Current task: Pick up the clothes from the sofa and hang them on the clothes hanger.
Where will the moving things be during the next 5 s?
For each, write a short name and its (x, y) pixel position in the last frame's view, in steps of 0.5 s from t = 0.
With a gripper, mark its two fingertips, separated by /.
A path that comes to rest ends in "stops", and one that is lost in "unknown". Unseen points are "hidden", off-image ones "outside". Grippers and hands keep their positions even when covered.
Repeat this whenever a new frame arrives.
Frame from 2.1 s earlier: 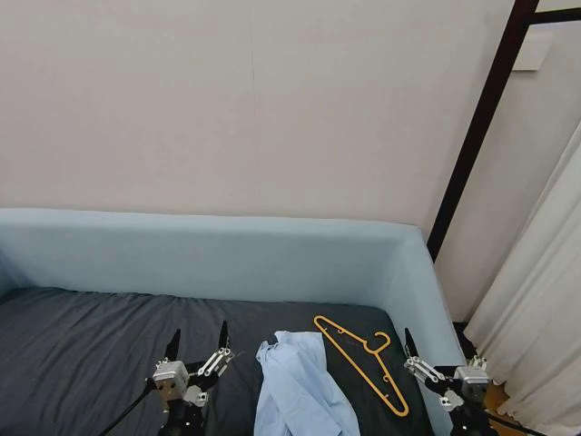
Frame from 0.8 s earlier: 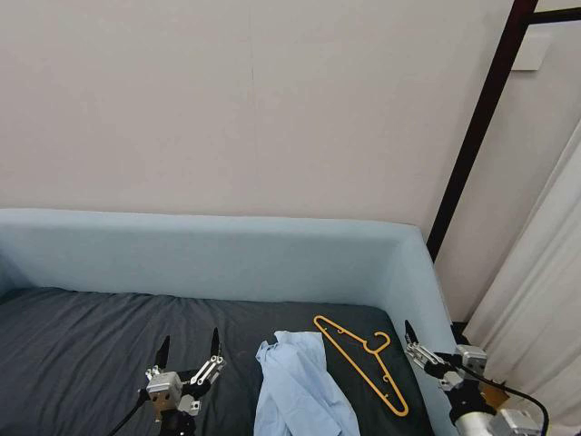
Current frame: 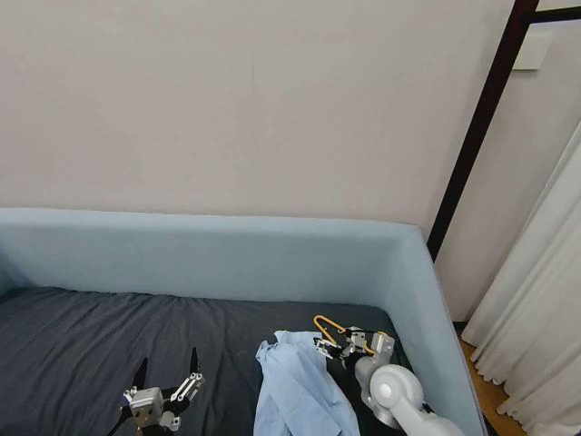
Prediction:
light blue shirt: (303, 391) (303, 391) (303, 391) (302, 389) (302, 374) (307, 311) (306, 300) (303, 323) (299, 347) (298, 356) (298, 356)
robot's left gripper: (146, 361)/(190, 350) (147, 359)/(192, 348) (135, 363)/(181, 352) (126, 365)/(172, 352) (131, 361)/(176, 349) (137, 359)/(181, 346) (136, 357)/(180, 344) (130, 359)/(174, 346) (109, 365)/(155, 349) (107, 367)/(152, 351) (97, 371)/(144, 354)
robot's right gripper: (339, 347)/(314, 337) (323, 351)/(299, 344) (309, 365)/(294, 361) (303, 358)/(303, 358) (307, 309)/(307, 309) (315, 247)/(315, 247) (299, 185)/(299, 185) (304, 314)/(303, 314) (356, 358)/(345, 361) (320, 337)/(296, 350) (298, 353)/(277, 372)

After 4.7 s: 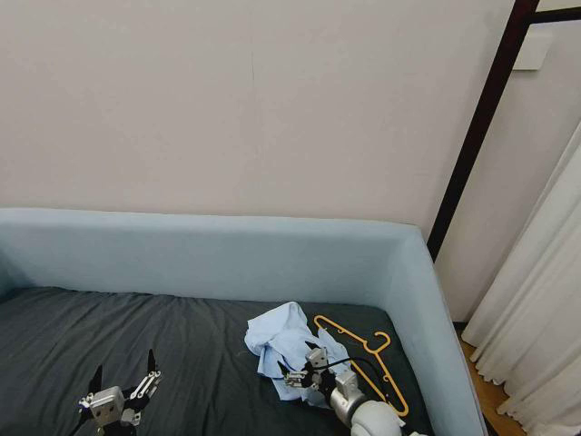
light blue shirt: (298, 356) (298, 356) (298, 356) (295, 317) (292, 277) (296, 277) (310, 334) (314, 371) stops
robot's left gripper: (101, 369)/(147, 353) (100, 371)/(147, 354) (107, 371)/(153, 354) (108, 371)/(154, 354) (109, 369)/(155, 352) (104, 367)/(150, 350) (105, 368)/(152, 351) (113, 369)/(158, 354) (107, 373)/(153, 357) stops
robot's right gripper: (304, 344)/(279, 362) (300, 358)/(284, 372) (295, 361)/(292, 363) (277, 324)/(277, 324) (287, 215)/(287, 216) (283, 193)/(283, 193) (341, 352)/(341, 352) (335, 389)/(330, 398) (340, 352)/(328, 378) (345, 331)/(320, 340) (342, 338)/(319, 343)

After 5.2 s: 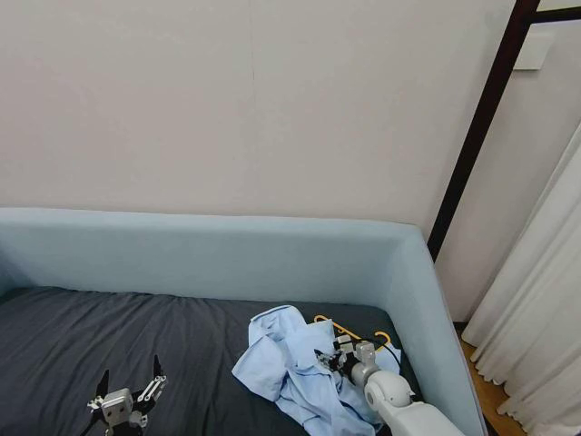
light blue shirt: (311, 373) (311, 361) (311, 349) (311, 337) (342, 293) (373, 249) (369, 266) (340, 323) (311, 381) stops
robot's left gripper: (108, 373)/(153, 358) (109, 374)/(154, 359) (113, 375)/(157, 360) (111, 373)/(156, 358) (111, 369)/(156, 355) (118, 360)/(161, 345) (113, 360)/(157, 345) (73, 371)/(122, 355) (78, 374)/(127, 356) stops
robot's right gripper: (335, 346)/(317, 350) (320, 338)/(316, 339) (319, 309)/(319, 309) (328, 225)/(328, 225) (343, 156)/(343, 155) (399, 74)/(399, 73) (312, 192)/(312, 192) (246, 322)/(246, 322) (238, 369)/(227, 371) (319, 314)/(299, 325) (348, 321)/(326, 327)

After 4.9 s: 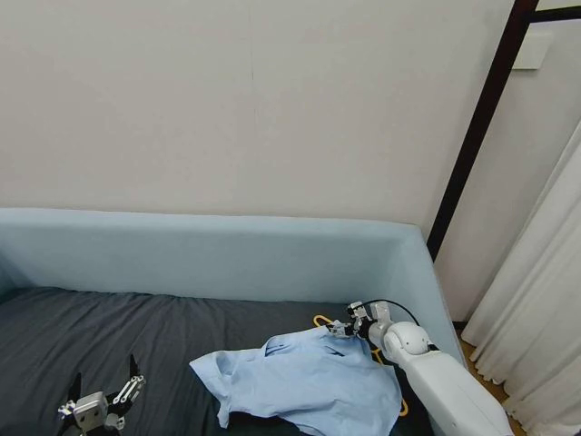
light blue shirt: (310, 381) (310, 381) (310, 381) (301, 350) (293, 319) (292, 282) (281, 274) (277, 278) (279, 279) stops
robot's left gripper: (80, 376)/(129, 358) (79, 376)/(128, 358) (83, 374)/(131, 357) (86, 372)/(134, 356) (124, 336)/(167, 329) (174, 295)/(213, 299) (209, 295)/(244, 307) (242, 302)/(276, 311) (254, 289)/(281, 295) (263, 285)/(271, 287) (235, 268)/(235, 268)
robot's right gripper: (350, 319)/(328, 325) (339, 329)/(324, 334) (329, 327)/(326, 329) (323, 297)/(323, 297) (286, 206)/(286, 206) (290, 124)/(290, 124) (273, 116)/(273, 116) (271, 124)/(271, 124) (274, 130)/(274, 130) (276, 130)/(276, 130) (302, 134)/(302, 134)

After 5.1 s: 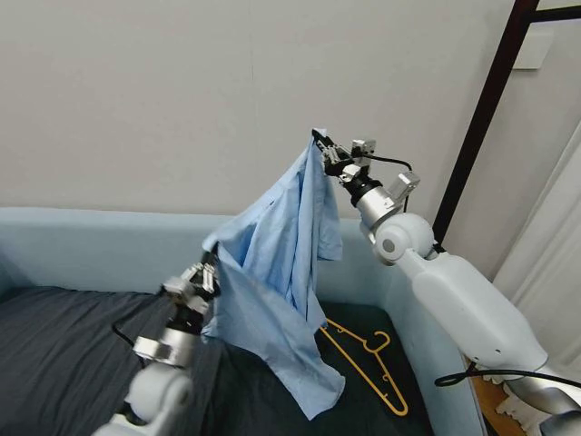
light blue shirt: (282, 274) (251, 242) (262, 285) (268, 287) (267, 291) (269, 344) (266, 361) (264, 366) stops
robot's left gripper: (220, 250)/(220, 250) (177, 148)/(177, 148) (182, 189)/(183, 189) (166, 162)/(166, 162) (176, 198)/(176, 198) (201, 272)/(201, 272) (197, 269)/(197, 269) (196, 272)/(196, 272) (199, 270)/(199, 270) (200, 267)/(200, 267) (200, 265)/(200, 265)
robot's right gripper: (313, 132)/(313, 132) (337, 103)/(337, 103) (334, 183)/(333, 183) (342, 155)/(342, 155) (341, 191)/(341, 191) (321, 282)/(321, 282) (349, 331)/(338, 333) (378, 341)/(354, 348) (389, 352)/(364, 358) (386, 360)/(373, 363) (380, 362)/(379, 362)

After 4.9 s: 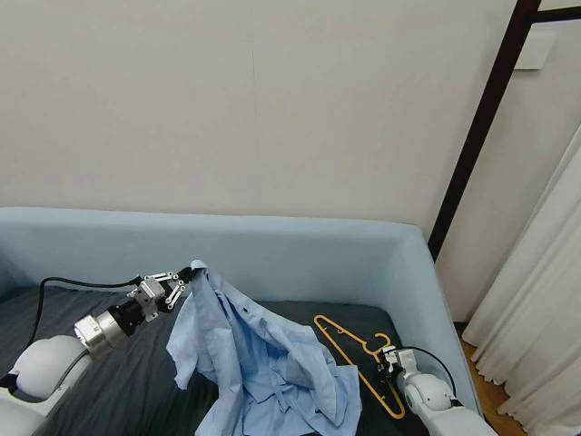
orange clothes hanger: (363, 363) (360, 350) (361, 349) (359, 344) (350, 324) (329, 308) (301, 313) (293, 315) (296, 313) (288, 314) (290, 316)
robot's left gripper: (199, 265)/(200, 265) (201, 266)/(201, 266) (202, 268)/(202, 268) (203, 268)/(203, 268) (204, 269)/(205, 270) (201, 266)/(201, 266) (199, 267)/(199, 267) (190, 265)/(190, 265) (186, 261)/(186, 261) (194, 269)/(194, 269) (192, 267)/(192, 267)
robot's right gripper: (381, 363)/(379, 363) (377, 343)/(375, 343) (379, 347)/(377, 347) (377, 341)/(375, 341) (371, 321)/(370, 321) (360, 293)/(359, 294) (341, 303)/(340, 305) (323, 314)/(322, 316) (332, 308)/(331, 309) (325, 310)/(324, 311) (323, 318)/(322, 319)

